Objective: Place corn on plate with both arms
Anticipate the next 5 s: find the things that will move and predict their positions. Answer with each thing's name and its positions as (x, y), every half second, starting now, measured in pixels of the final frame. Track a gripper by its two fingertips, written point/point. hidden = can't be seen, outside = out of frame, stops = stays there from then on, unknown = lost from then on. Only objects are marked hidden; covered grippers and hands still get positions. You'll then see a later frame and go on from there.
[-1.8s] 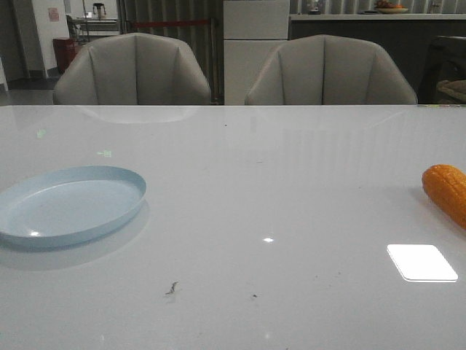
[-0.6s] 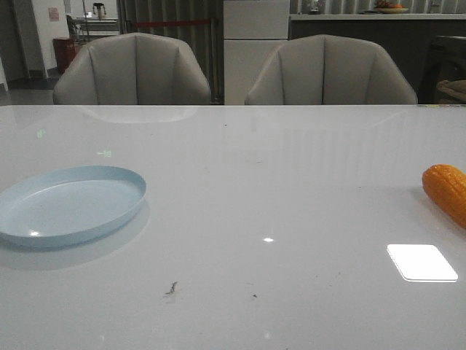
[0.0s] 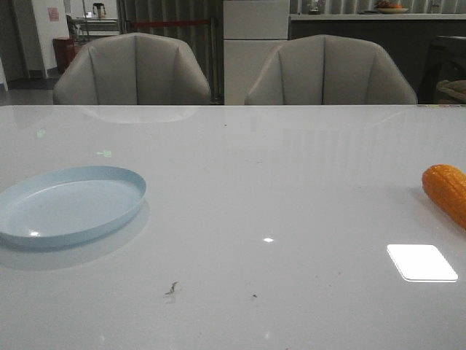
light blue plate: (68, 206) (68, 206) (68, 206) (68, 206) (68, 206) (68, 206) (68, 206) (98, 167) (177, 133) (245, 159) (261, 213)
robot's left gripper: outside outside outside outside outside outside/(23, 192) outside/(17, 211) (21, 187)/(30, 185) (118, 122)/(125, 117) (191, 173)/(199, 169) (190, 215)/(201, 211)

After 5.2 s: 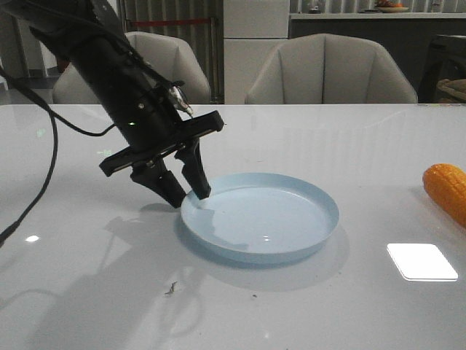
orange corn cob: (459, 198) (459, 198) (459, 198) (459, 198) (460, 198) (461, 197) (462, 196) (431, 170) (372, 147) (287, 185) (284, 208)
robot's left gripper: (187, 207)/(208, 200) (162, 90)/(183, 83) outside outside outside outside outside stops
robot's right gripper: outside outside outside outside outside (433, 187)/outside (445, 197)/outside (434, 183)/outside (339, 143)/(371, 138) (261, 184)/(292, 174) (252, 209)/(290, 195)

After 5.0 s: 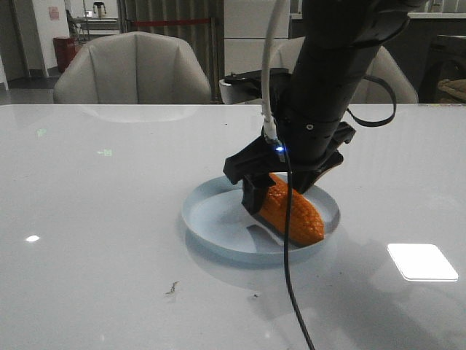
robot's right gripper: (252, 210)/(290, 195) (295, 65)/(341, 61) outside outside outside outside outside outside outside outside outside

